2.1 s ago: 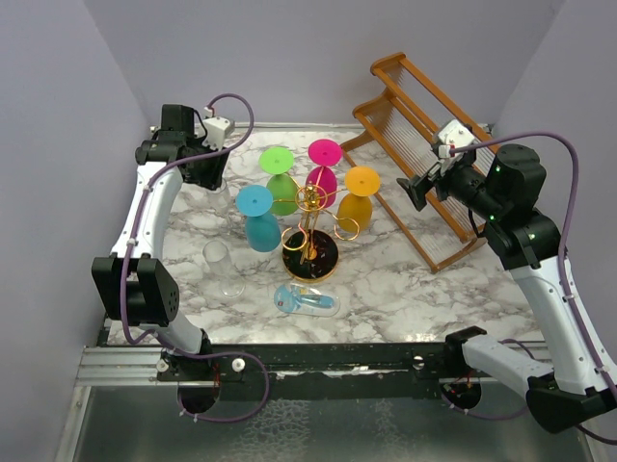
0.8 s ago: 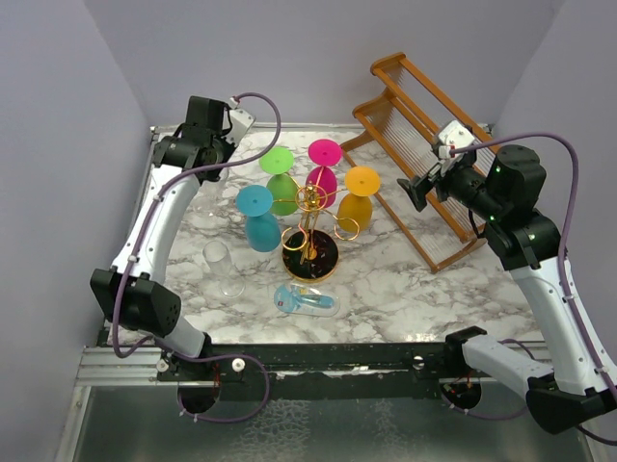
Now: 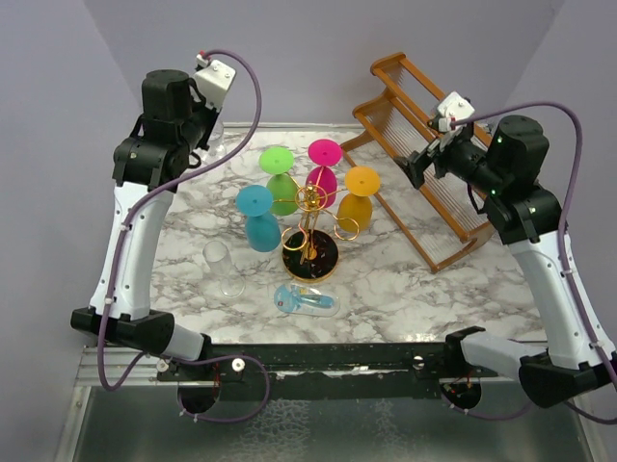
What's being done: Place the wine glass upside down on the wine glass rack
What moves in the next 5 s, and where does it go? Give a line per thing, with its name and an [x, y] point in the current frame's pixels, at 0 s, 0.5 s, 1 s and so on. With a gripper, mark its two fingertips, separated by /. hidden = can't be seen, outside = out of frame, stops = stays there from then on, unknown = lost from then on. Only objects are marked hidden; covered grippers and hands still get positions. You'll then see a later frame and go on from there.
clear wine glass: [214, 141] [250, 92] [287, 91] [303, 99] [309, 106] [311, 109] [314, 115] [330, 119] [362, 111] [386, 111] [390, 147]
robot's left gripper: [201, 120]/[202, 121] [224, 78]/[225, 78] [256, 67]/[256, 68] [270, 76]/[270, 77] [275, 81]/[276, 81] [277, 83]/[278, 83] [278, 93]/[278, 94] [265, 92]/[285, 112] [237, 83]/[271, 113] [203, 78]/[247, 102] [200, 87]/[242, 107]
robot's right gripper: [394, 157]/[426, 123] [366, 133]/[387, 103] [357, 124]/[375, 101] [353, 132]/[370, 121] [353, 129]/[364, 124] [350, 133]/[354, 132] [357, 129]/[357, 128] [387, 116]/[388, 116] [427, 103]/[428, 102] [462, 89]/[464, 88] [463, 108]/[465, 106]

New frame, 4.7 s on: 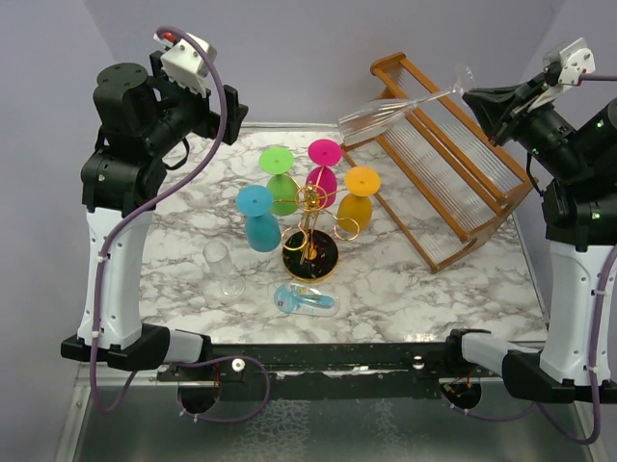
clear wine glass: [391, 113] [389, 165] [392, 212] [381, 249] [364, 268] [325, 268] [318, 261] [323, 252] [327, 247] [329, 247] [335, 244]
robot's left gripper: [203, 85]/[246, 106] [201, 87]/[243, 107] [203, 91]/[244, 110] [206, 93]/[245, 111] [188, 99]/[228, 111] [183, 98]/[223, 109] [187, 98]/[227, 109] [189, 98]/[228, 110] stops
robot's right gripper: [468, 91]/[470, 90] [457, 121]/[459, 119] [439, 163]/[440, 160] [414, 191]/[414, 189] [385, 208]/[385, 205] [336, 212]/[335, 209] [324, 212]/[323, 209] [336, 206]/[336, 203] [342, 206]/[342, 204] [342, 207]/[342, 205] [349, 205]/[348, 203]

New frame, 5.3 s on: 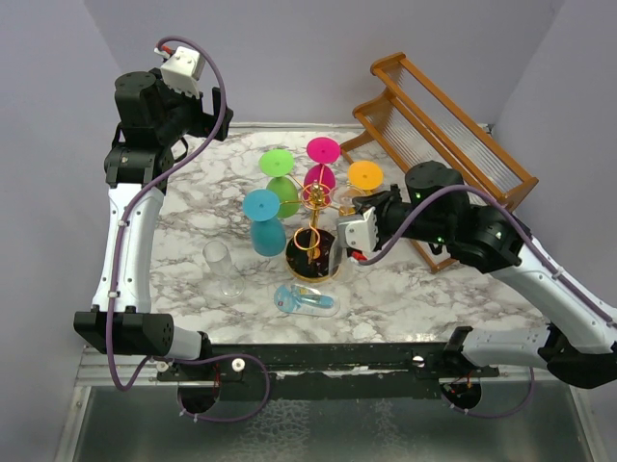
clear wine glass: [339, 242] [349, 240] [355, 237] [359, 232] [360, 229] stops
clear wine glass: [223, 268] [223, 268] [223, 268] [223, 268] [223, 268] [223, 268] [223, 268] [223, 268] [223, 269] [203, 216] [220, 165]
robot's left gripper: [194, 99]/[232, 111] [195, 99]/[233, 112] [196, 101]/[233, 114] [196, 106]/[233, 123] [198, 122]/[232, 140] [195, 154]/[226, 175] [197, 199]/[222, 223] [202, 230]/[217, 249] [215, 250]/[216, 252] [192, 202]/[193, 203] [178, 89]/[180, 90]
robot's right gripper: [354, 201]/[354, 199] [361, 202]/[360, 200] [368, 211]/[368, 209] [371, 218]/[370, 210] [376, 224]/[375, 210] [382, 238]/[382, 209] [387, 246]/[390, 211] [385, 244]/[387, 209] [385, 243]/[388, 207] [380, 228]/[386, 191] [364, 172]/[383, 139]

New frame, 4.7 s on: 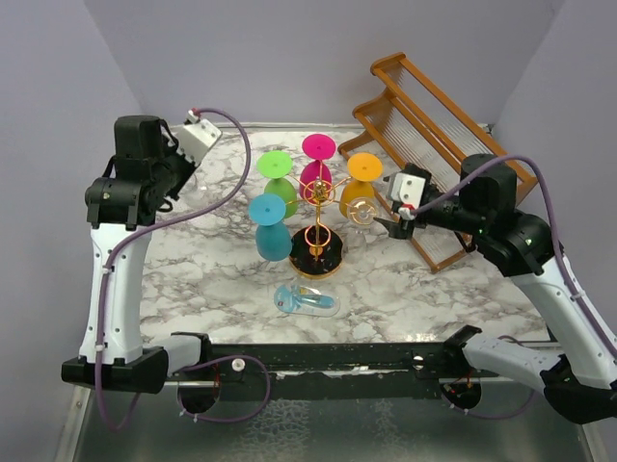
clear wine glass: [193, 187] [235, 153] [277, 119] [308, 99] [315, 108] [327, 112] [347, 109] [360, 123] [347, 208] [320, 285] [297, 287]
robot's left gripper: [178, 171]/[180, 172] [198, 66]/[200, 67] [256, 80]/[257, 81] [269, 91]/[270, 92] [275, 98]/[276, 99] [277, 109]/[282, 115] [258, 116]/[279, 136] [195, 96]/[236, 117] [181, 94]/[225, 115] [194, 105]/[233, 125] [185, 104]/[226, 122]
robot's right gripper: [374, 215]/[383, 179] [360, 154]/[382, 122] [352, 119]/[379, 95] [366, 107]/[388, 94] [370, 106]/[377, 102] [390, 94]/[392, 93] [415, 89]/[417, 88] [420, 88]/[422, 86] [386, 145]/[387, 142] [318, 223]/[317, 220] [296, 229]/[296, 226]

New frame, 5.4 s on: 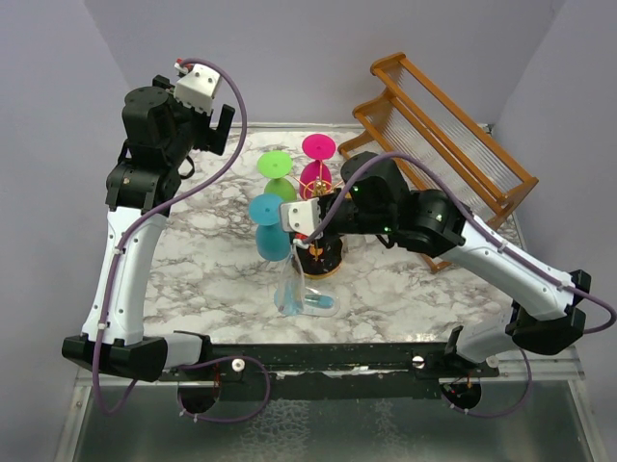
clear wine glass: [291, 271] [296, 262] [302, 257] [308, 254] [312, 252] [316, 256] [320, 262] [322, 265] stops
robot's right gripper: [295, 217]/[295, 214] [299, 213]/[298, 210] [302, 211]/[302, 208] [309, 208]/[309, 205] [313, 207]/[313, 205] [317, 211]/[316, 209] [318, 217]/[318, 215] [318, 223]/[317, 221] [320, 229]/[320, 226] [321, 231]/[320, 226] [322, 236]/[321, 230]

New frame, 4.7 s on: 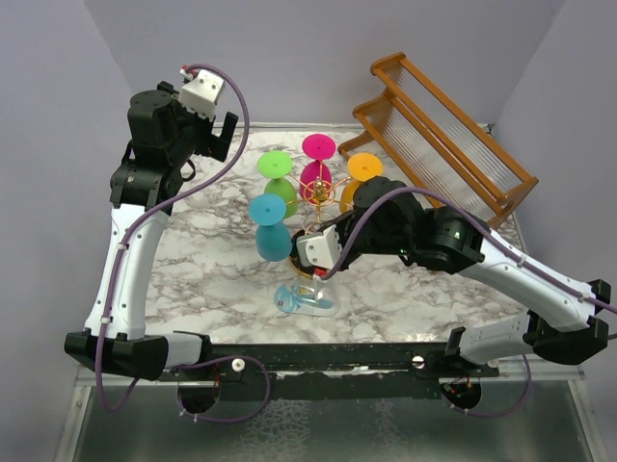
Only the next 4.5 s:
clear wine glass: [323, 269] [319, 267] [310, 264] [309, 260] [313, 253] stops
robot's left gripper: [189, 111]/[229, 131] [190, 113]/[230, 132] [190, 113]/[230, 133] [191, 114]/[231, 133] [192, 114]/[232, 135] [191, 117]/[230, 137] [177, 116]/[221, 130] [168, 125]/[214, 133] [157, 135]/[204, 141] [155, 155]/[201, 159]
robot's right gripper: [321, 232]/[320, 226] [322, 237]/[320, 231] [320, 243]/[317, 233] [321, 250]/[316, 236] [334, 252]/[327, 225] [380, 203]/[394, 160] [412, 149]/[454, 123] [417, 140]/[461, 121] [439, 140]/[488, 124] [445, 159]/[494, 144]

